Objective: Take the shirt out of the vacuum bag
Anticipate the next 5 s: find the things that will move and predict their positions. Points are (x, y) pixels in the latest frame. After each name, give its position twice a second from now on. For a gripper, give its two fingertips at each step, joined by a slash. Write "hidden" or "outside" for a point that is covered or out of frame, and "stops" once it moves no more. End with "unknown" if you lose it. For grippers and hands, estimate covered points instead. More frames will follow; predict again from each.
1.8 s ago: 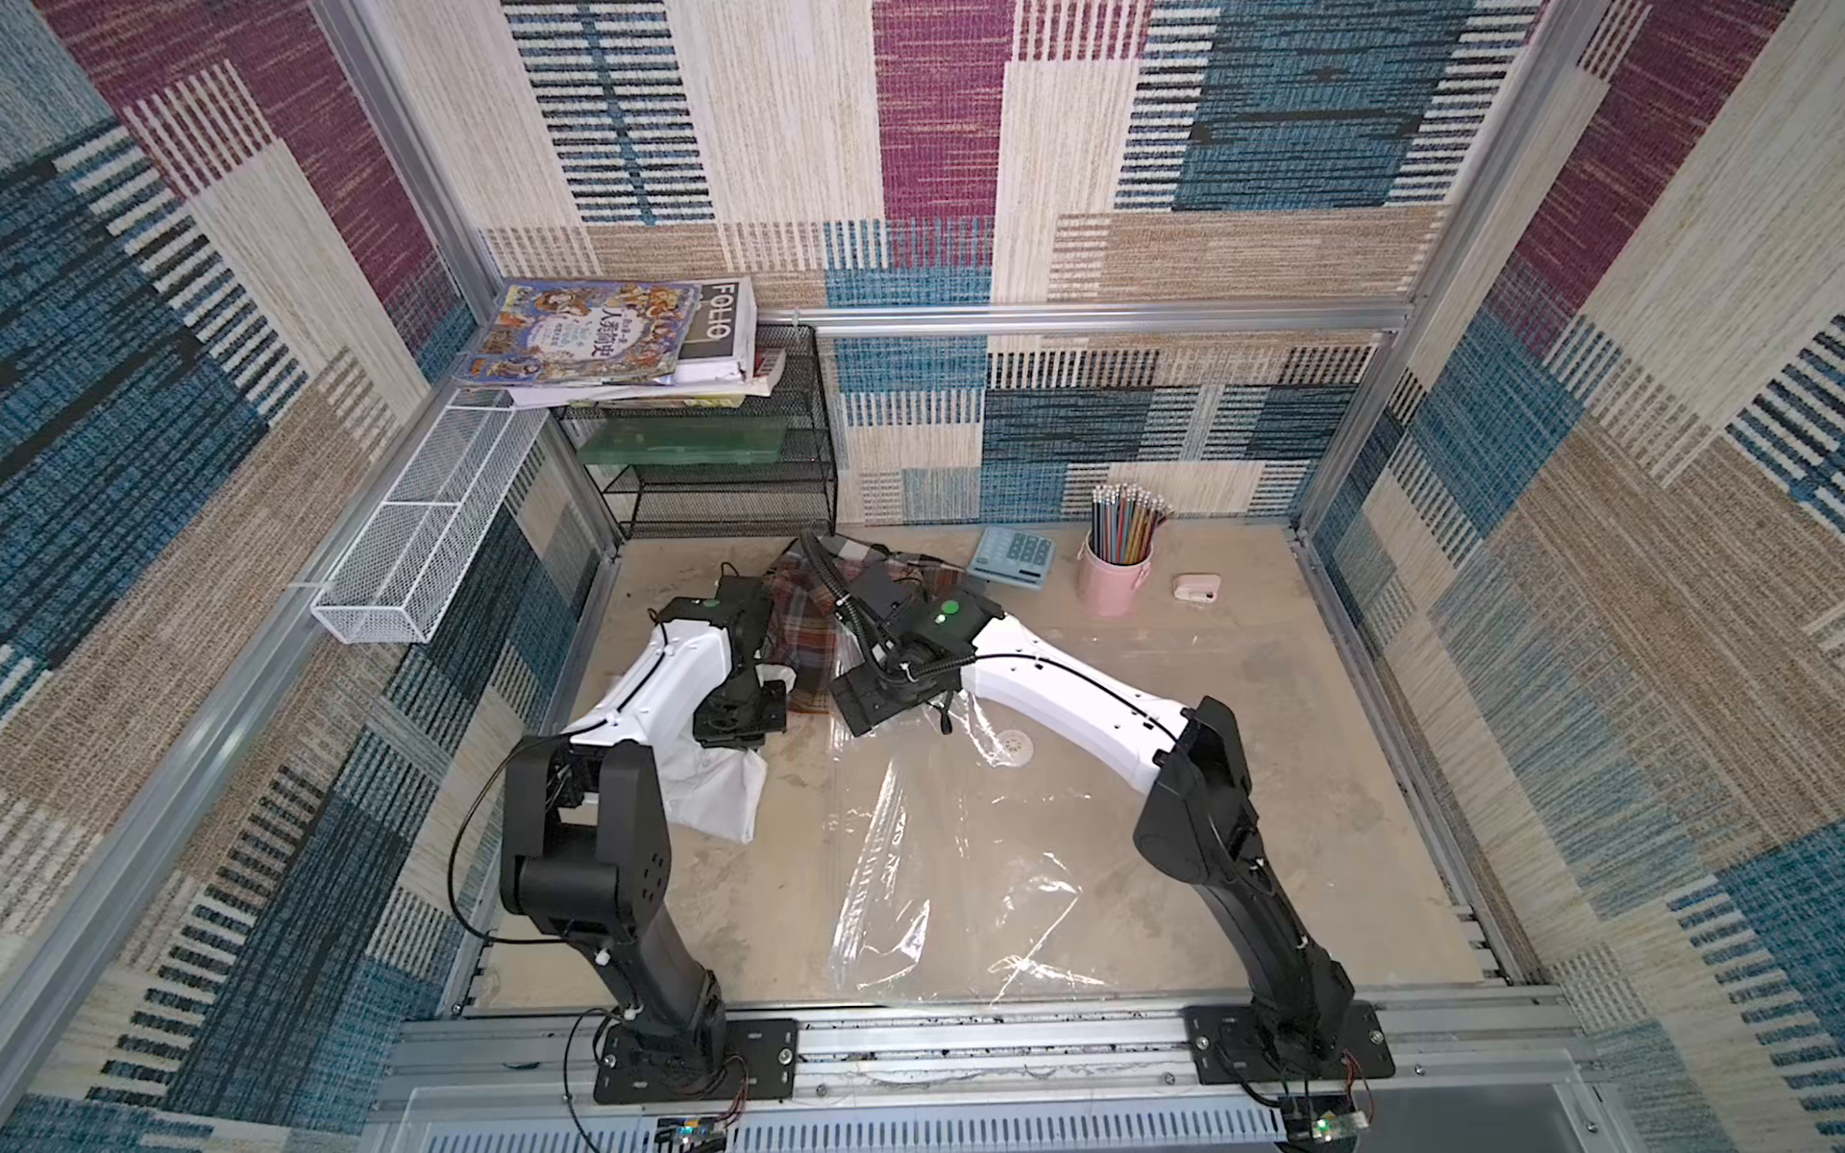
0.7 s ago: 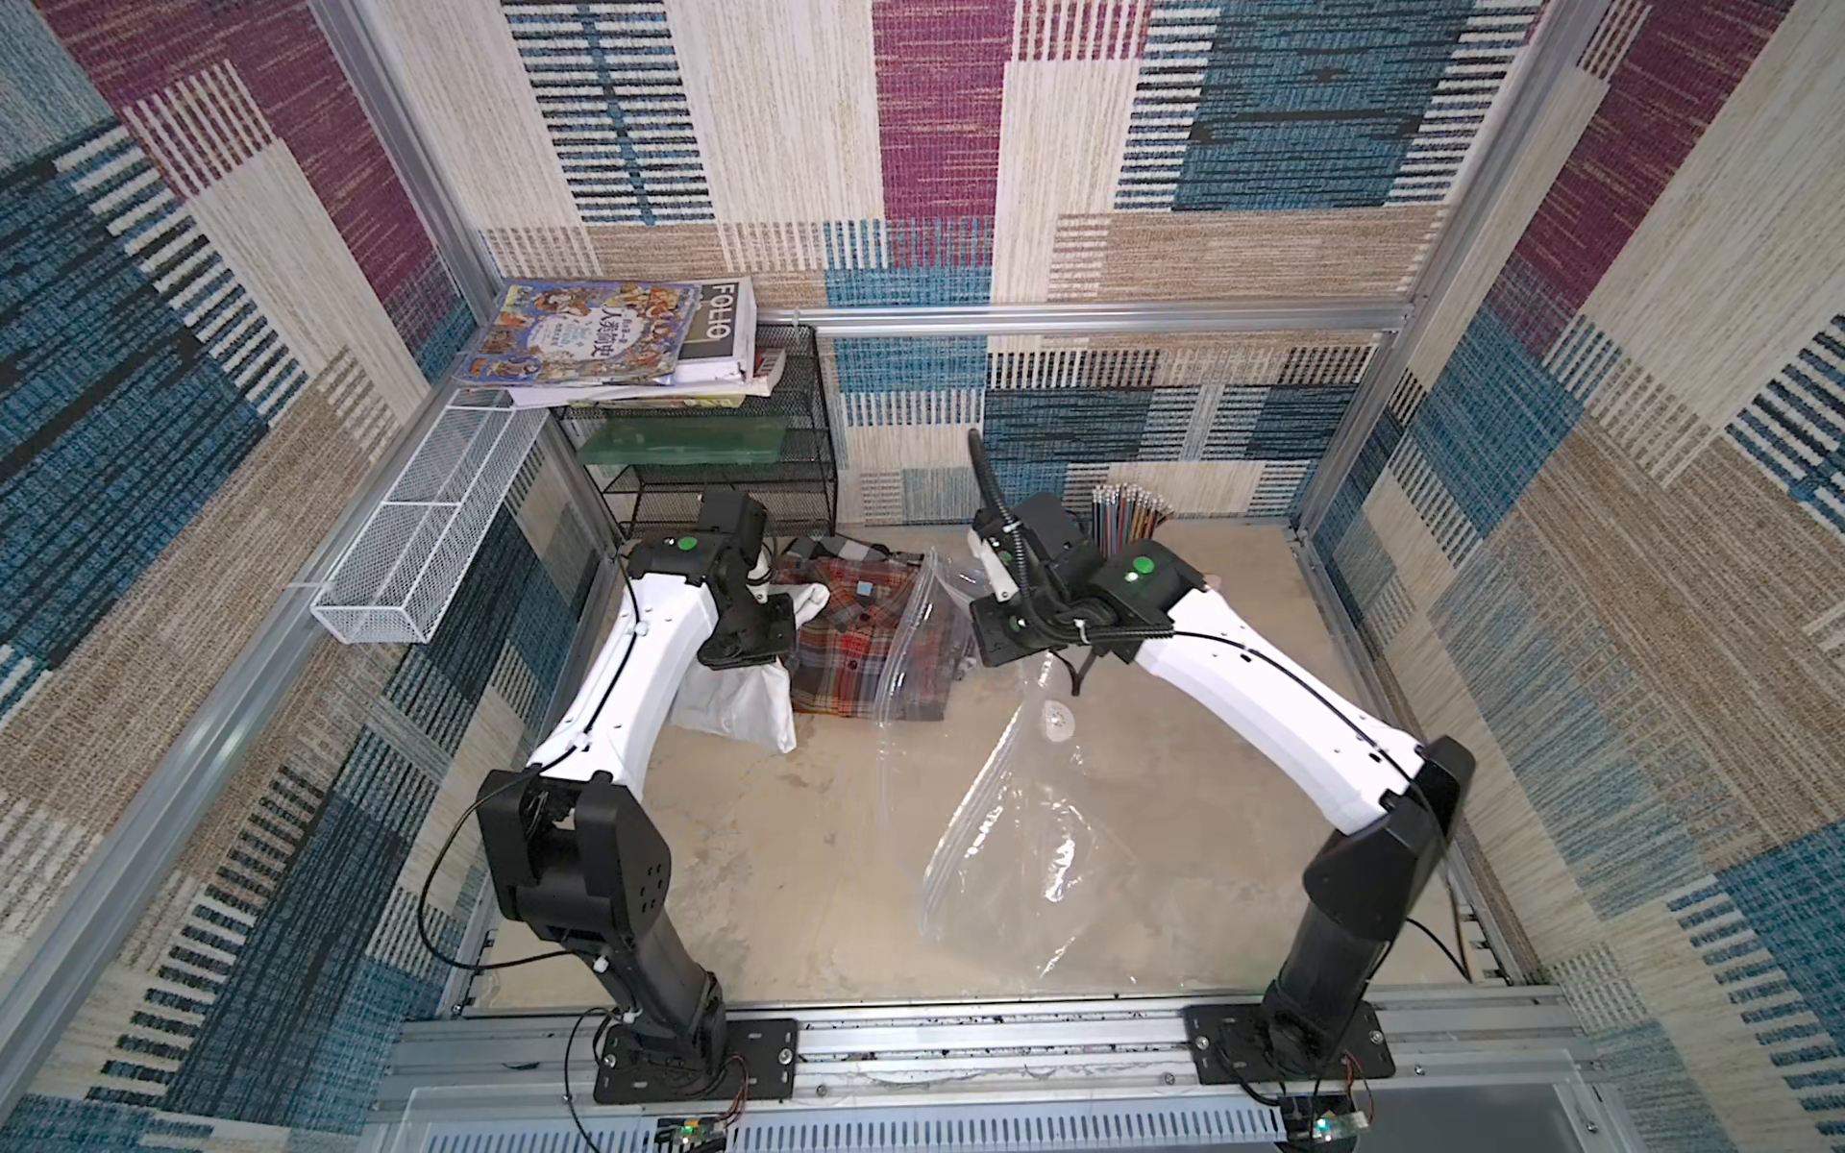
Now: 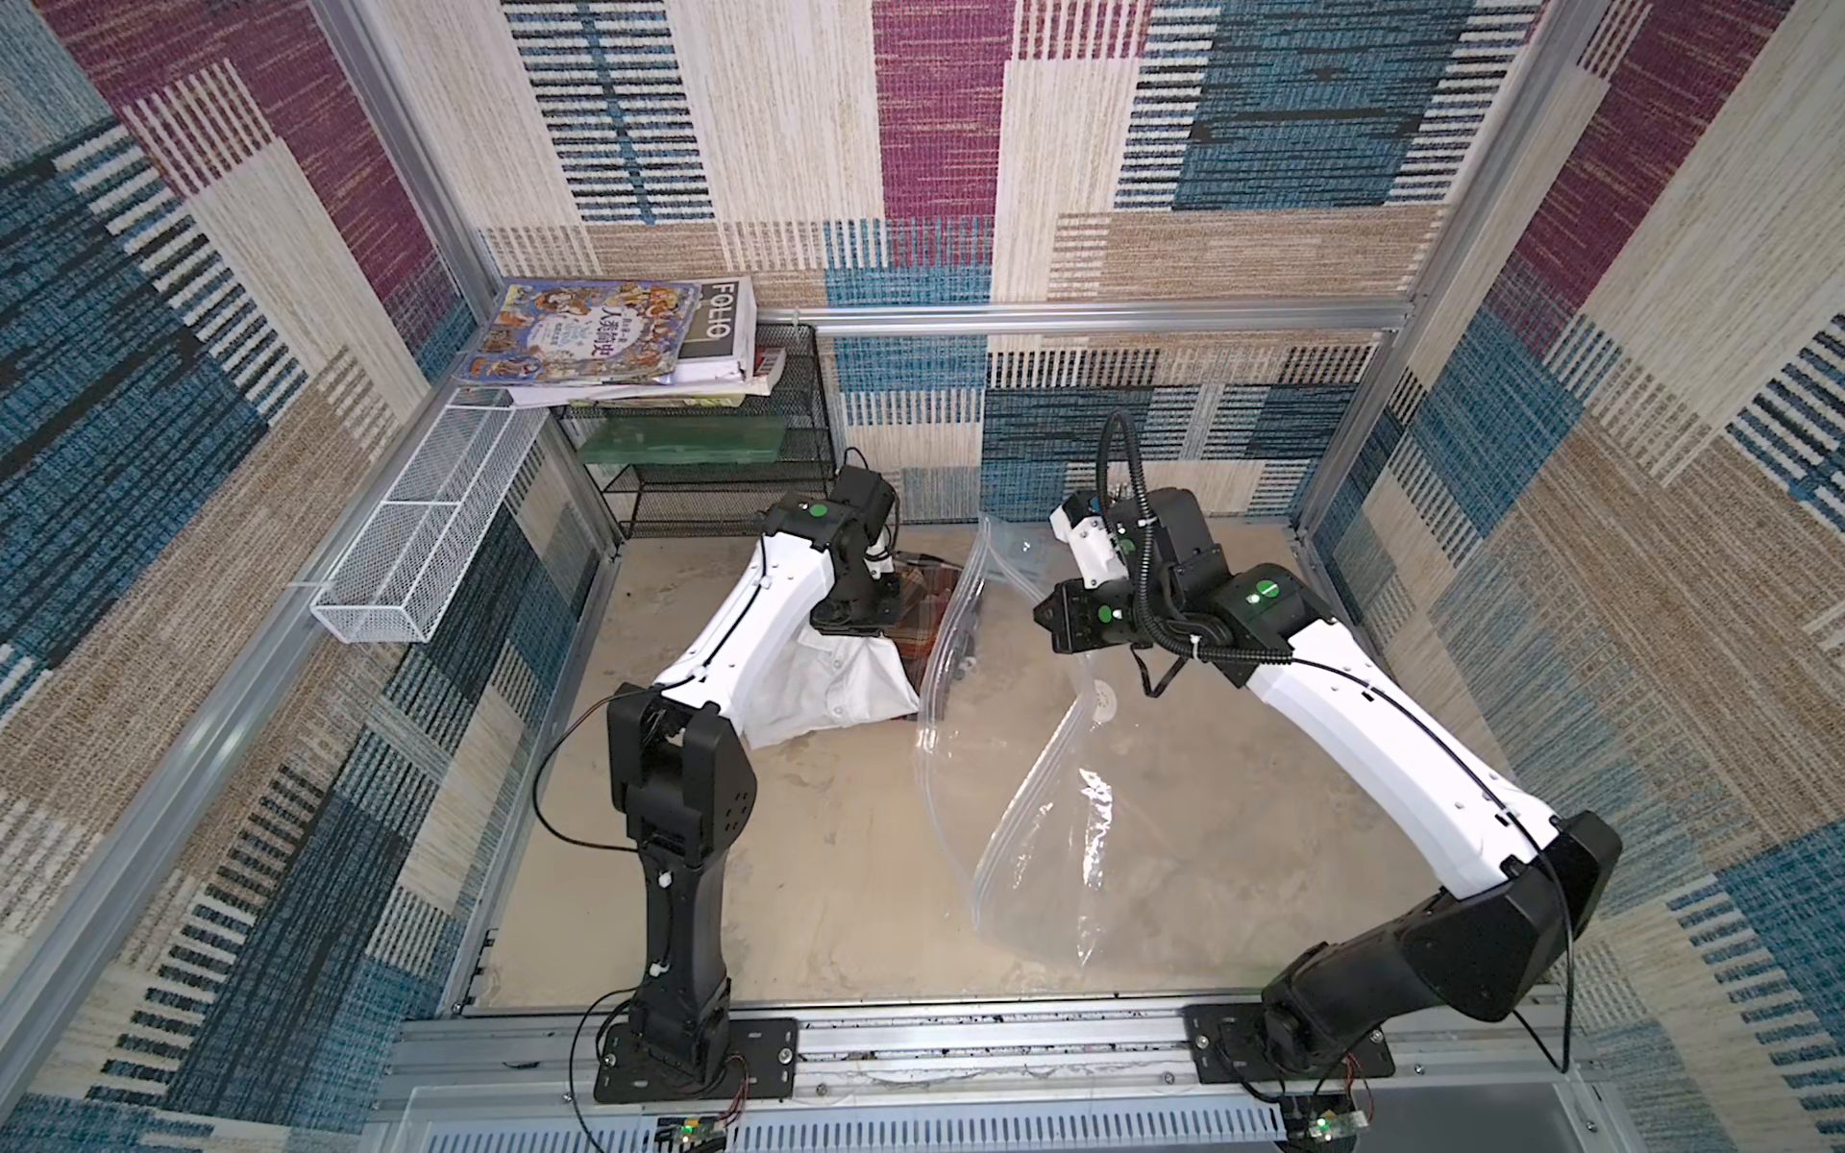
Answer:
clear plastic vacuum bag: (1038, 752) (1041, 758) (1019, 769) (1019, 785) (1085, 791) (1088, 795) (1061, 782) (1061, 767) (1060, 768) (1052, 776) (1009, 799)
robot's left gripper: (876, 632)/(879, 632) (903, 641)/(928, 642) (836, 714)/(892, 693) (872, 774)/(909, 746) (892, 755)/(925, 727) (921, 751)/(946, 728) (968, 713)/(990, 697) (949, 673)/(972, 660) (938, 702)/(973, 688) (938, 709)/(964, 701) (882, 779)/(906, 773)
robot's right gripper: (1035, 615)/(1037, 615) (1037, 626)/(1039, 626) (998, 636)/(1000, 635) (897, 658)/(919, 655) (1041, 592)/(1088, 610) (1094, 776)/(1140, 790) (974, 735)/(998, 739) (907, 695)/(925, 700) (921, 717)/(939, 722) stops

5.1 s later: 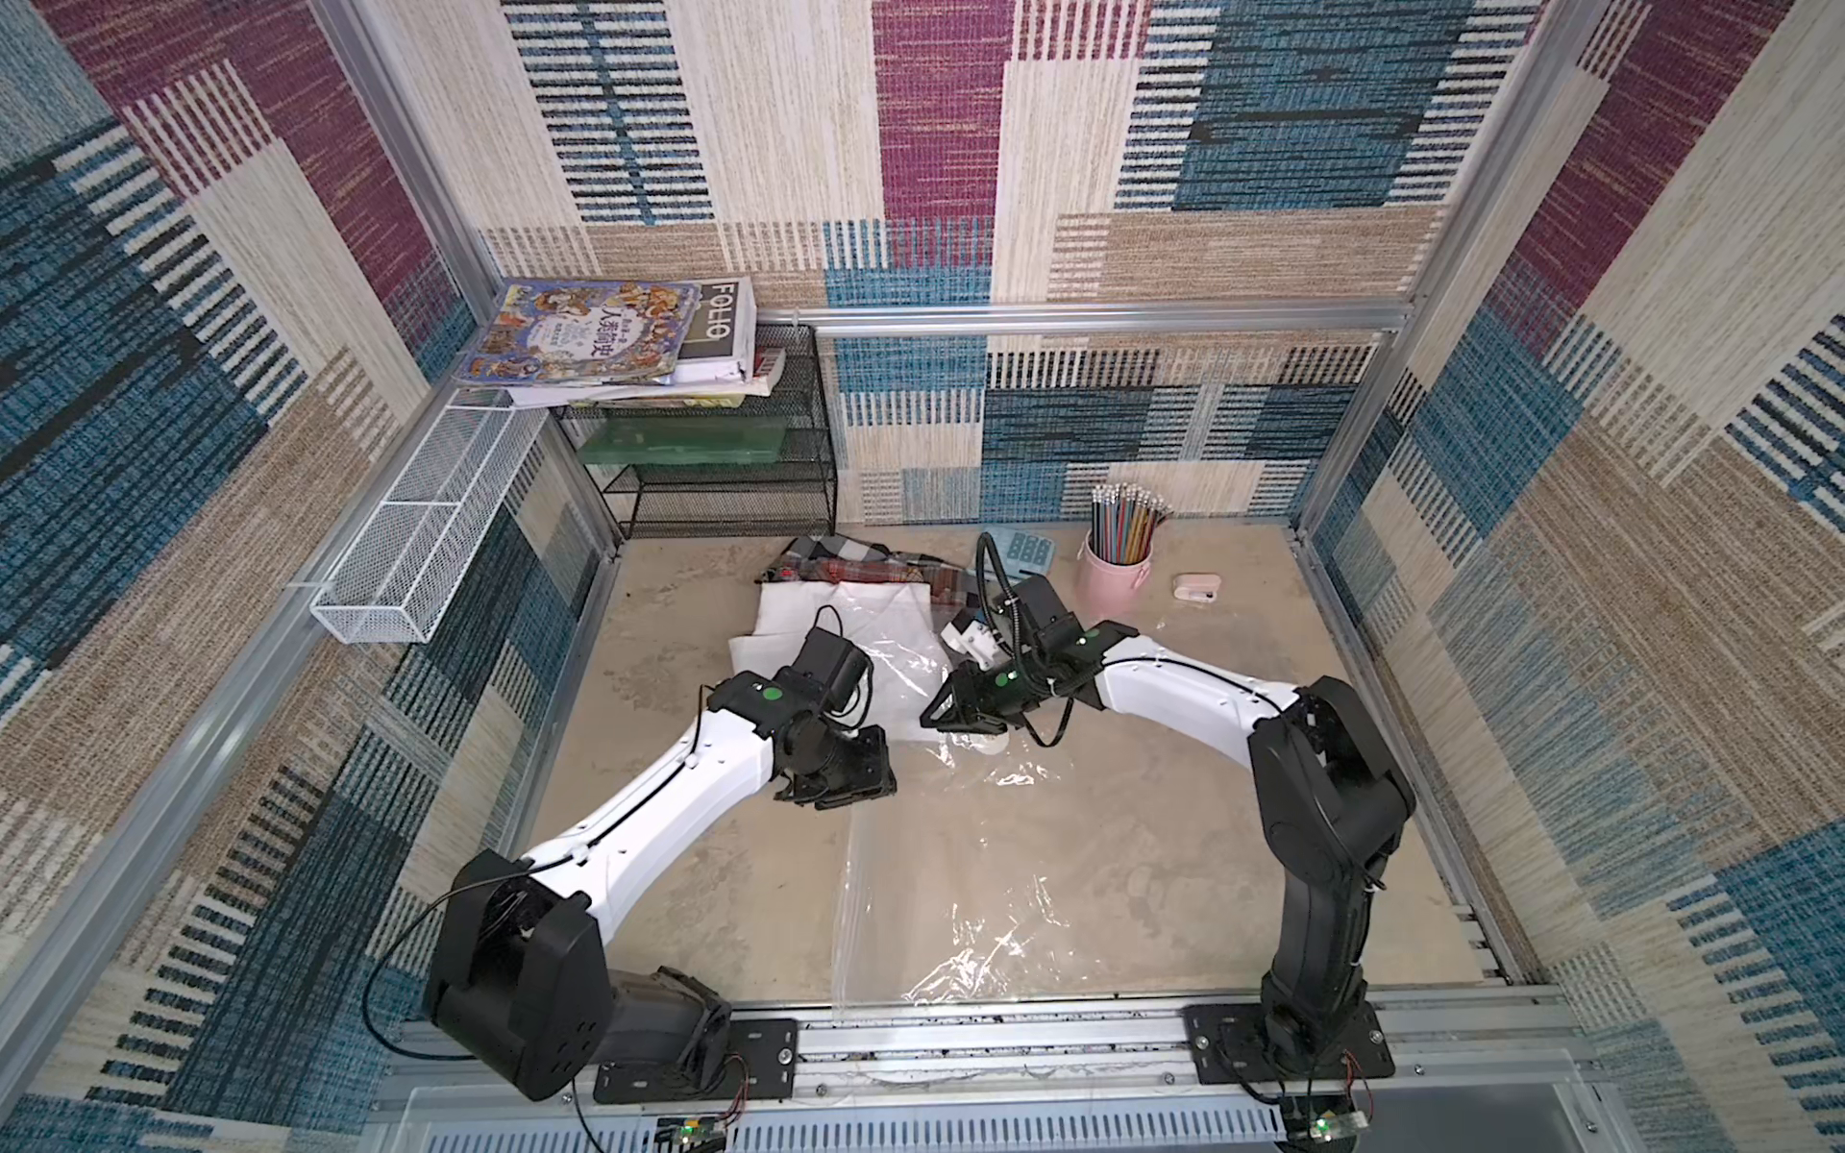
clear plastic vacuum bag: (1000, 804) (999, 804) (984, 779) (967, 746) (981, 752) (995, 756) (1002, 747) (1009, 739) (1012, 757) stops
robot's left gripper: (865, 794)/(895, 787) (863, 810)/(867, 810) (827, 740)/(829, 740) (842, 713)/(843, 713) (882, 705)/(883, 704) (967, 672)/(968, 672) (1012, 671)/(1013, 670) (950, 626)/(951, 625) (986, 655)/(987, 655) (1041, 681)/(1043, 681) (1063, 701)/(1065, 700)
robot's right gripper: (922, 719)/(938, 724) (921, 711)/(936, 716) (1012, 712)/(1024, 717) (1023, 749)/(1025, 749) (995, 751)/(997, 752) (966, 739)/(967, 740) (1049, 723)/(1050, 724) (1029, 767)/(1030, 767) (937, 744)/(938, 744) (970, 749)/(971, 750) (1021, 727)/(1022, 727)

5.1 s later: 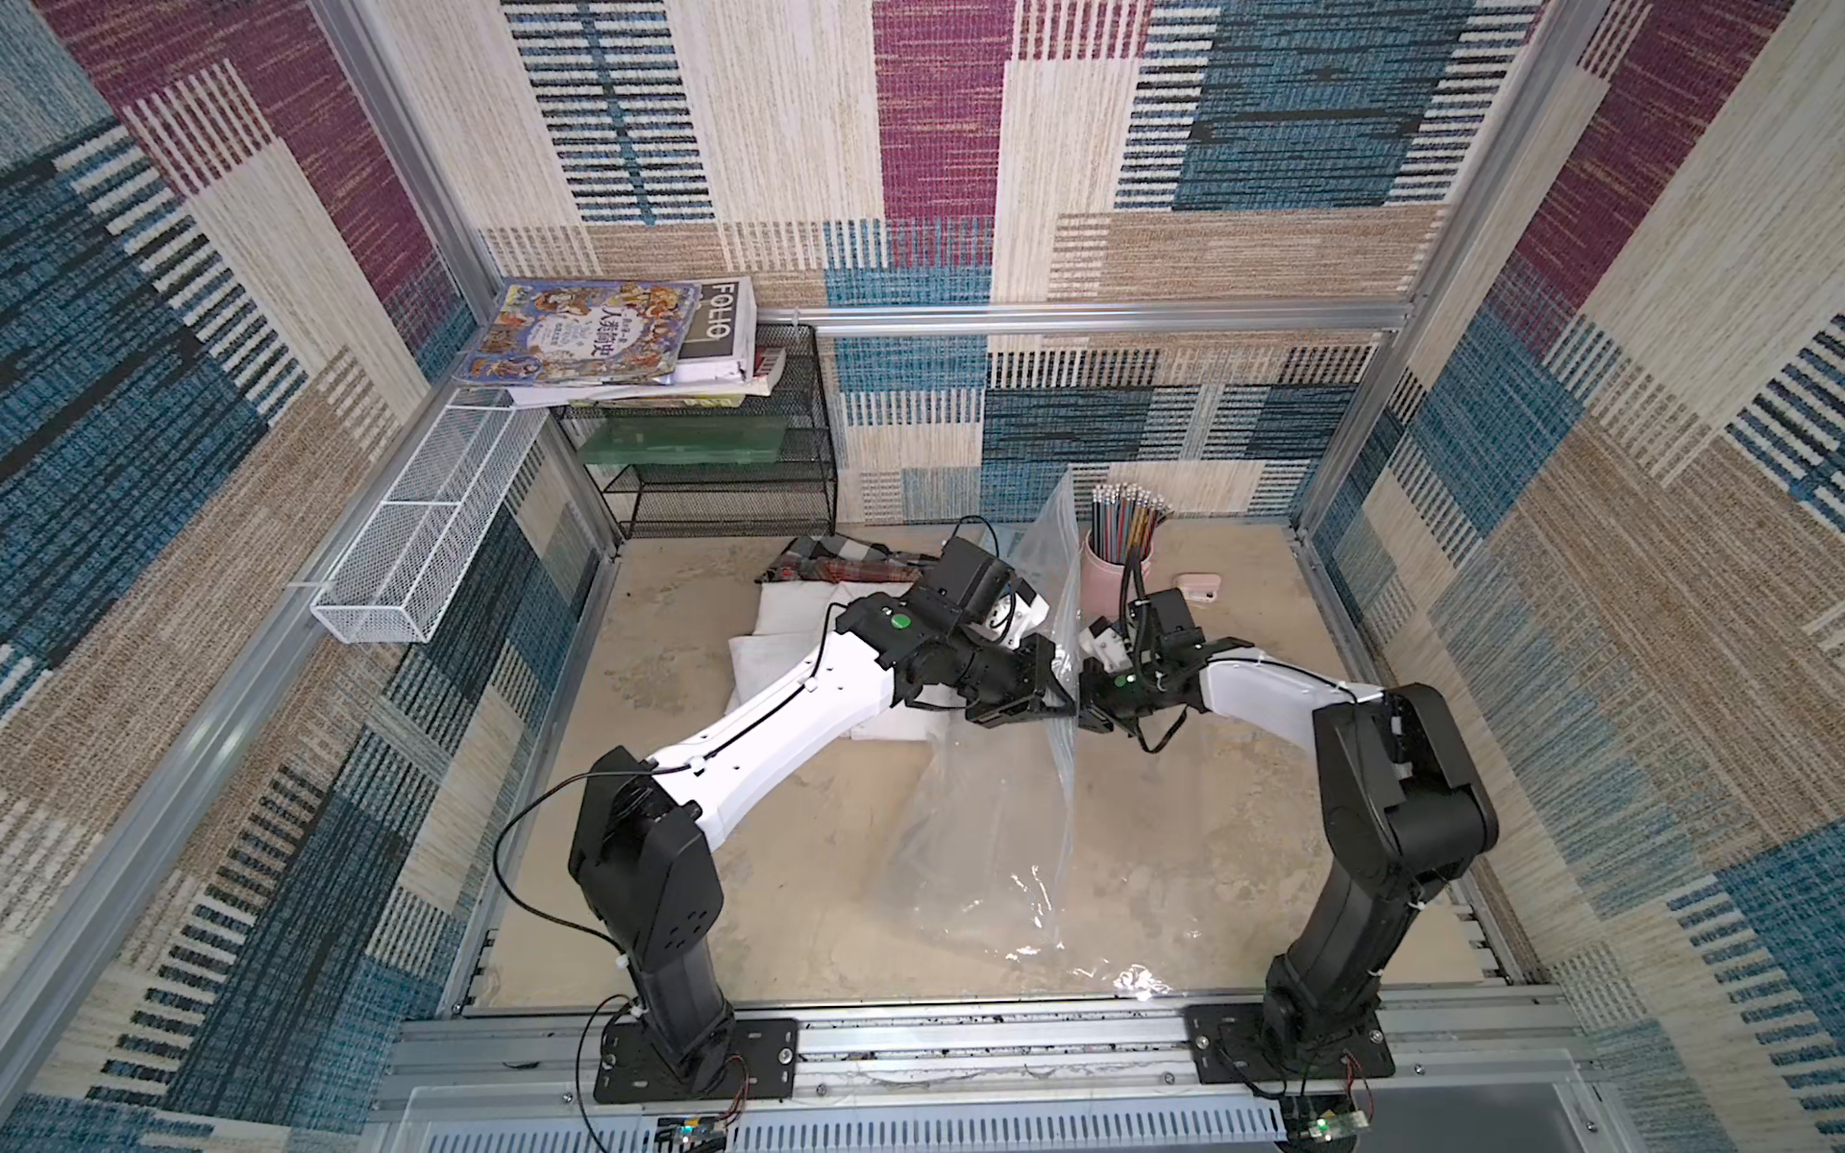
clear plastic vacuum bag: (1023, 770) (1044, 778) (1078, 784) (1078, 788) (1078, 793) (1081, 792) (1091, 785) stops
robot's left gripper: (1073, 710)/(1074, 709) (1126, 743)/(1128, 742) (1194, 762)/(1196, 761) (1195, 683)/(1261, 657) (1038, 590)/(1104, 563) (907, 588)/(976, 564) (848, 712)/(919, 691) (818, 730)/(890, 707) (713, 723)/(789, 691) (629, 754)/(708, 721) (640, 744)/(717, 725)
robot's right gripper: (1047, 715)/(1048, 715) (1160, 700)/(1161, 701) (1228, 709)/(1229, 710) (1278, 702)/(1280, 705) (1120, 794)/(1121, 795) (1154, 824)/(1155, 825) (1158, 761)/(1160, 761) (1176, 716)/(1183, 719) (1175, 655)/(1234, 672) (1232, 677)/(1307, 690) (1232, 705)/(1310, 713)

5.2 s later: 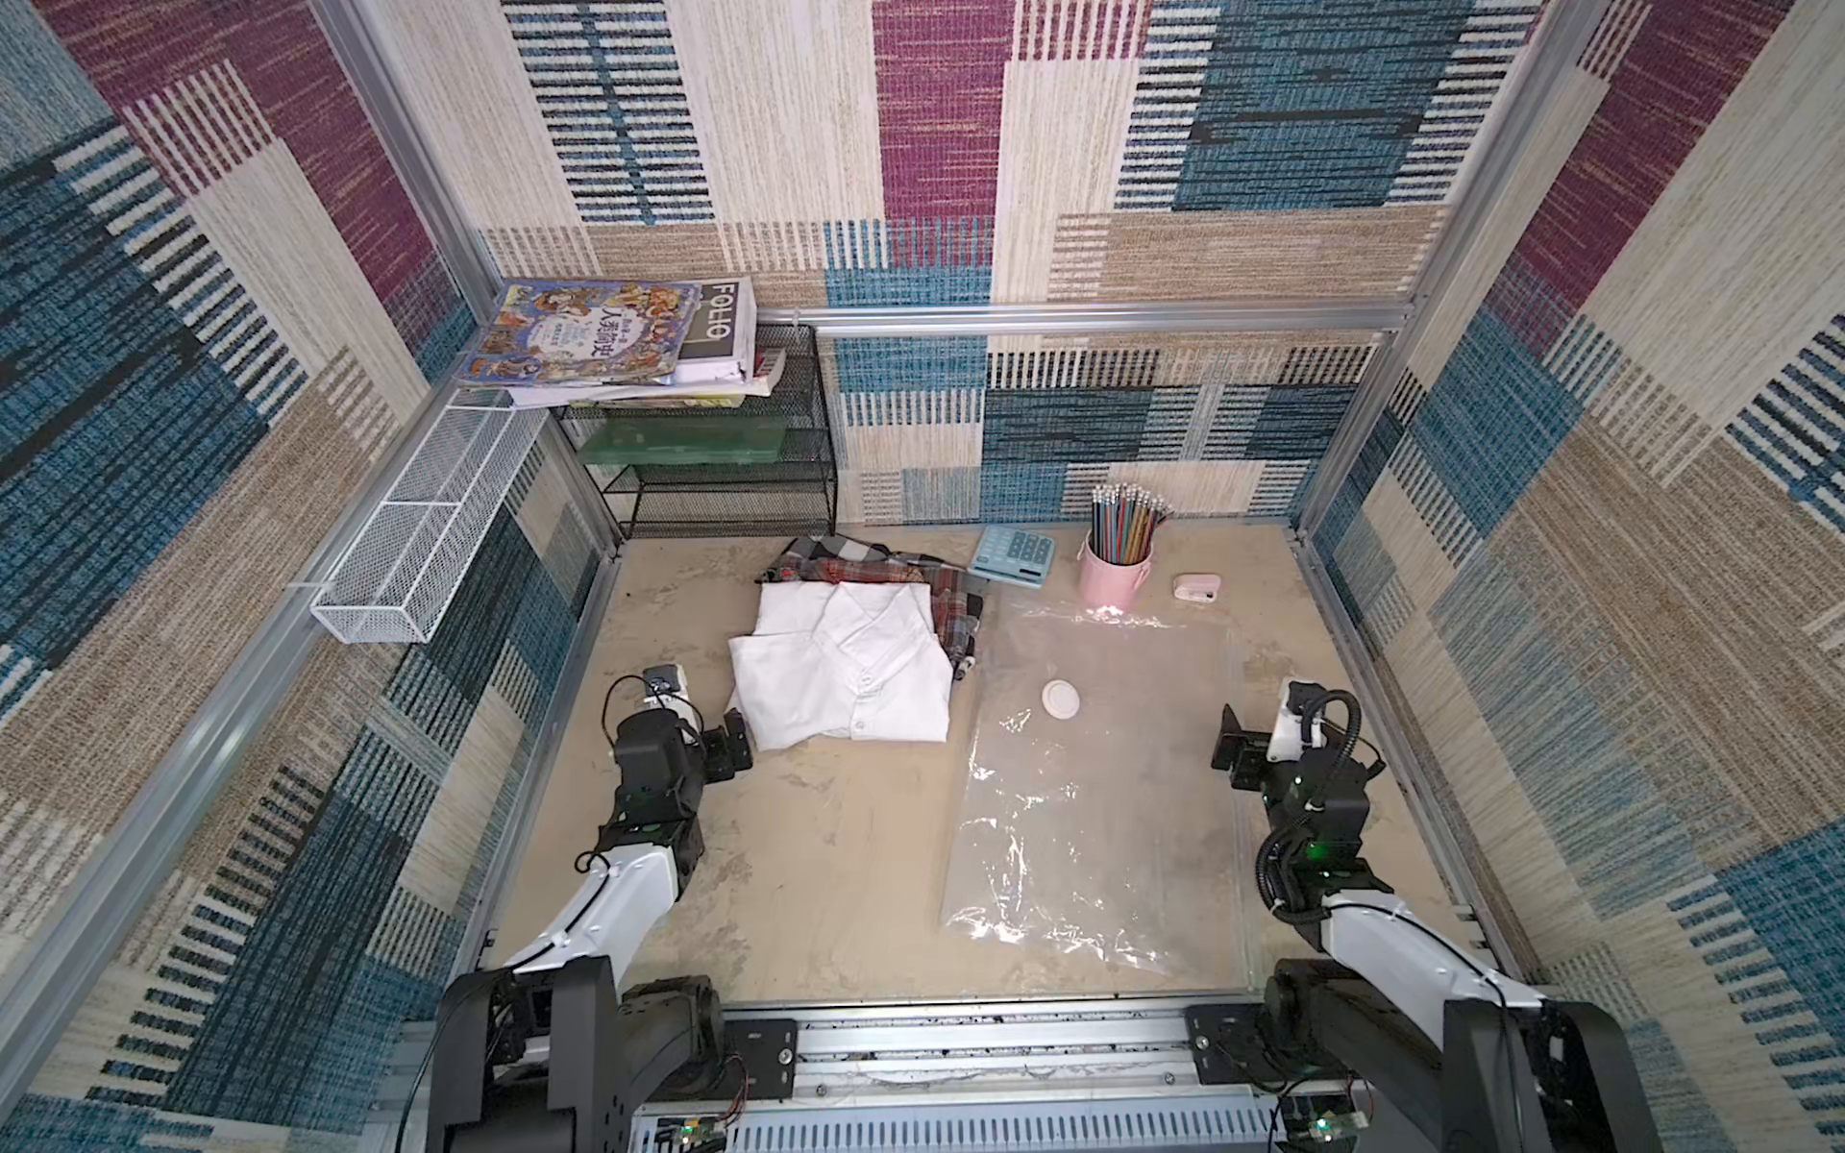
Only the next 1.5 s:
robot's left gripper: (661, 726)/(734, 714) (719, 695)/(782, 697) stops
robot's right gripper: (1231, 708)/(1309, 717) (1203, 693)/(1276, 695) stops

